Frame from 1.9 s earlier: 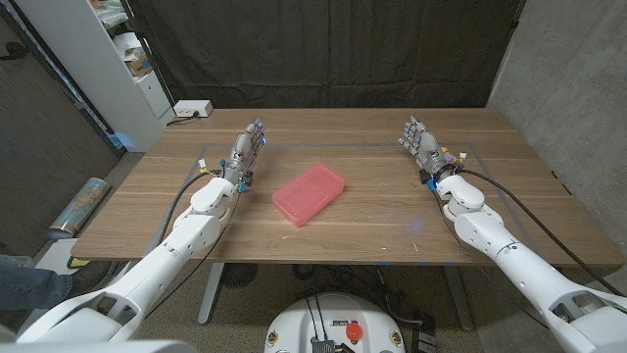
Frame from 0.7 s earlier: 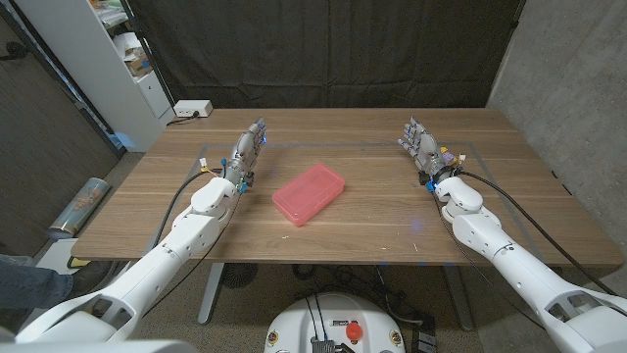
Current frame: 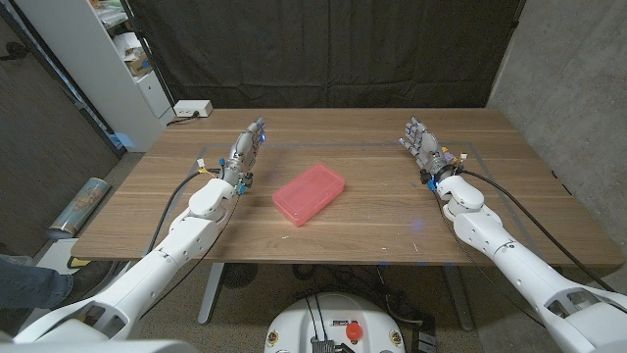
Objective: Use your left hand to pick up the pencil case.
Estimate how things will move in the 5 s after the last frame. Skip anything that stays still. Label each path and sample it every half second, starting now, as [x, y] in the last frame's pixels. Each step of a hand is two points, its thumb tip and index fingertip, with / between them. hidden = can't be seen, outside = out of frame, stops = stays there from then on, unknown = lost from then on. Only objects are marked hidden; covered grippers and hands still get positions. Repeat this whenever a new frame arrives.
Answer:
left robot hand: [263, 125]/[261, 118] [263, 125]/[261, 119] [265, 126]/[263, 119] [267, 128]/[265, 122] [269, 129]/[268, 124] [269, 129]/[268, 123] [270, 127]/[269, 121] [273, 126]/[272, 119] [275, 127]/[276, 119] [277, 129]/[278, 119] [280, 132]/[281, 122]

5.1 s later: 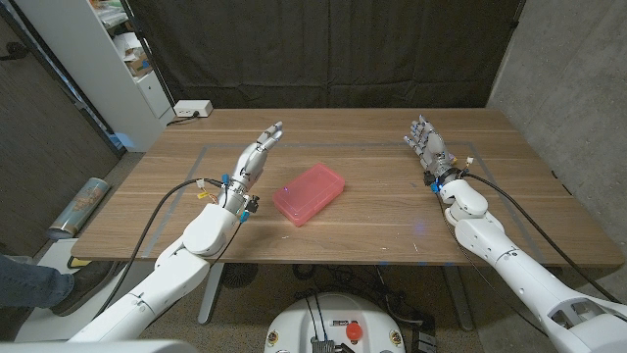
left robot hand: [281, 132]/[281, 123] [286, 138]/[283, 125] [292, 143]/[285, 127] [297, 145]/[287, 126] [305, 147]/[291, 126] [311, 150]/[294, 126] [313, 155]/[295, 126] [314, 157]/[294, 125] [314, 160]/[293, 126] [313, 163]/[291, 129] [314, 166]/[292, 131]

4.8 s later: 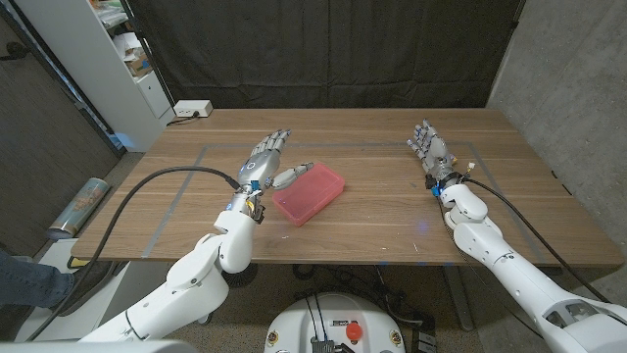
left robot hand: [312, 165]/[290, 130] [317, 168]/[294, 131] [320, 172]/[297, 134] [323, 176]/[300, 137] [325, 179]/[303, 140] [328, 183]/[306, 145] [332, 186]/[309, 150] [333, 189]/[312, 153] [334, 191]/[313, 156] [335, 192]/[315, 158] [336, 194]/[316, 161]

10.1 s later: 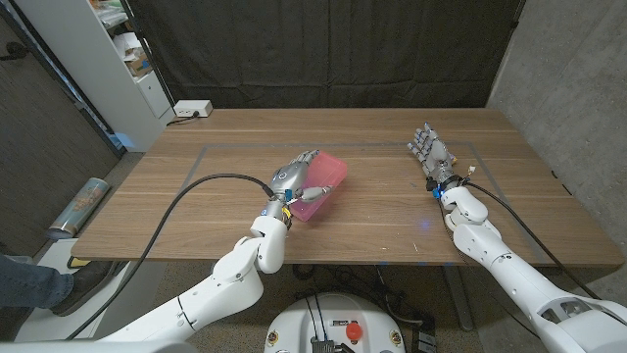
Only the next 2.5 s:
pink plastic pencil case: [315, 185] [314, 178] [314, 171] [312, 160] [310, 152] [309, 145]
left robot hand: [332, 188]/[319, 150] [333, 182]/[319, 143] [333, 175]/[319, 136] [332, 165]/[318, 124] [331, 157]/[316, 115] [329, 151]/[314, 107]

